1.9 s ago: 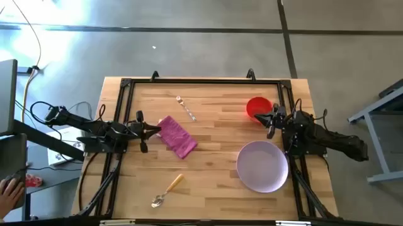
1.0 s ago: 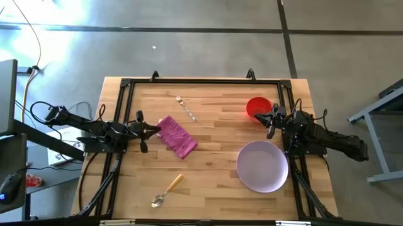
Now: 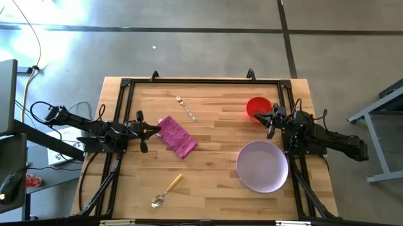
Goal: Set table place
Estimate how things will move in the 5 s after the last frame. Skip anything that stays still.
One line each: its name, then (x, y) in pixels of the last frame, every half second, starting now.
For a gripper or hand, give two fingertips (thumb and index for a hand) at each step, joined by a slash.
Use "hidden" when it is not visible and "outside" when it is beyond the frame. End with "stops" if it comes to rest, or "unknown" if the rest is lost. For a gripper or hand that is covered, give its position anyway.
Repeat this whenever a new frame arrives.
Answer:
robot's left gripper: (161, 128)/(161, 129) (161, 128)/(161, 129) (158, 118)/(158, 118) stops
robot's right gripper: (254, 115)/(254, 115) (254, 115)/(254, 115) (257, 110)/(257, 110) (257, 106)/(257, 106) (266, 97)/(266, 97) (265, 99)/(269, 96) (263, 97)/(268, 94) (265, 112)/(269, 109) (261, 100)/(266, 97) (264, 102)/(269, 99) (262, 105)/(267, 102)

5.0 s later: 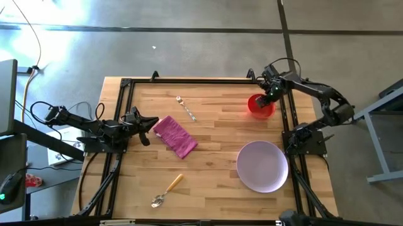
red bowl: (261, 106) (261, 107) (261, 107) (261, 107) (256, 107) (259, 118) (264, 141) (263, 160) (261, 166) (263, 166) (264, 166)
robot's right gripper: (262, 105)/(267, 102) (258, 102)/(263, 99) (266, 99)/(270, 96) (264, 102)/(268, 99) (263, 103)/(264, 103) (268, 112)/(268, 112) (277, 136)/(277, 136) (276, 155)/(276, 155) (272, 162)/(272, 162) (277, 158)/(280, 157) (267, 149)/(269, 147)

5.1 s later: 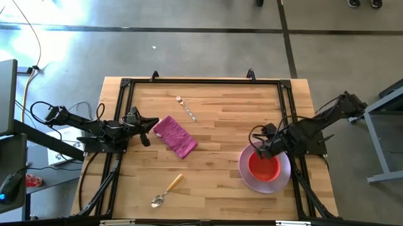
red bowl: (264, 166) (264, 166) (264, 165) (261, 163) (252, 155) (246, 149) stops
lavender plate: (264, 167) (264, 167) (264, 167) (263, 164) (253, 156) (246, 149) stops
robot's right gripper: (265, 147)/(265, 147) (251, 142)/(251, 142) (250, 150)/(250, 150) (243, 150)/(243, 150) (231, 141)/(231, 141) (227, 134)/(227, 134) (245, 117)/(245, 117) (269, 131)/(269, 131) (270, 139)/(270, 139) stops

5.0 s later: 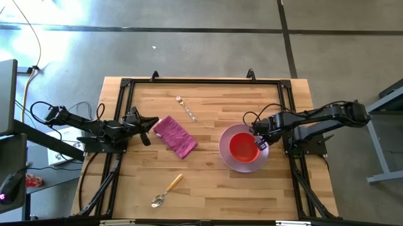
folded magenta napkin: (176, 137) (176, 137) (176, 137) (176, 137) (176, 137) (176, 137) (164, 143) (161, 144) (157, 145) (153, 147) (153, 147)
robot's left gripper: (158, 118)/(158, 119) (158, 118)/(158, 119) (163, 118)/(163, 118) (184, 141)/(184, 141) (188, 143)/(188, 143) (187, 144)/(187, 144) (171, 154)/(171, 154) (166, 148)/(166, 148) (159, 145)/(159, 145) (149, 136)/(149, 136) (148, 135)/(148, 135)
robot's right gripper: (268, 142)/(268, 142) (260, 141)/(260, 141) (255, 116)/(255, 116) (255, 93)/(255, 93) stops

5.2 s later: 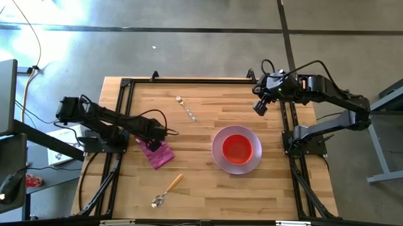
red bowl: (237, 149) (237, 149) (237, 149) (237, 149) (237, 149) (237, 149) (237, 149) (235, 149) (232, 149) (230, 148) (229, 148)
robot's left gripper: (149, 135)/(149, 135) (160, 131)/(160, 131) (168, 136)/(168, 136) (163, 157)/(163, 157) (145, 159)/(145, 159) (150, 135)/(150, 135) (157, 118)/(157, 118) (161, 113)/(161, 113) (160, 112)/(160, 112) (169, 115)/(169, 115) (179, 113)/(178, 114)
robot's right gripper: (254, 92)/(254, 92) (253, 91)/(253, 91) (253, 91)/(253, 91) (254, 88)/(254, 88) (255, 88)/(255, 88) (273, 115)/(273, 115) (266, 140)/(266, 140) (263, 147)/(263, 147) (256, 150)/(256, 150) (248, 137)/(248, 137) (245, 125)/(245, 125)

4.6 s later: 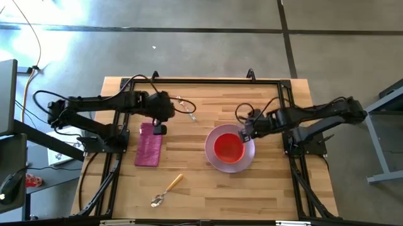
small metal fork: (186, 109) (186, 109) (186, 109) (186, 109) (186, 109) (186, 109) (186, 109) (186, 109) (186, 109) (184, 119) (187, 142)
human hand: outside outside outside outside (167, 222)/(169, 213) (163, 222)/(166, 213) (161, 223)/(164, 214) (159, 223)/(163, 216) (158, 224)/(161, 218) outside outside
robot's left gripper: (172, 116)/(172, 116) (183, 108)/(182, 109) (189, 109)/(188, 109) (190, 106)/(186, 107) (190, 106)/(186, 107) (190, 107)/(187, 109) (190, 107)/(186, 109) (188, 109)/(185, 111) (186, 111)/(185, 112) (183, 118)/(182, 118) (189, 142)/(189, 142)
robot's right gripper: (248, 133)/(248, 133) (245, 125)/(245, 125) (245, 125)/(245, 125) (246, 122)/(246, 122) stops

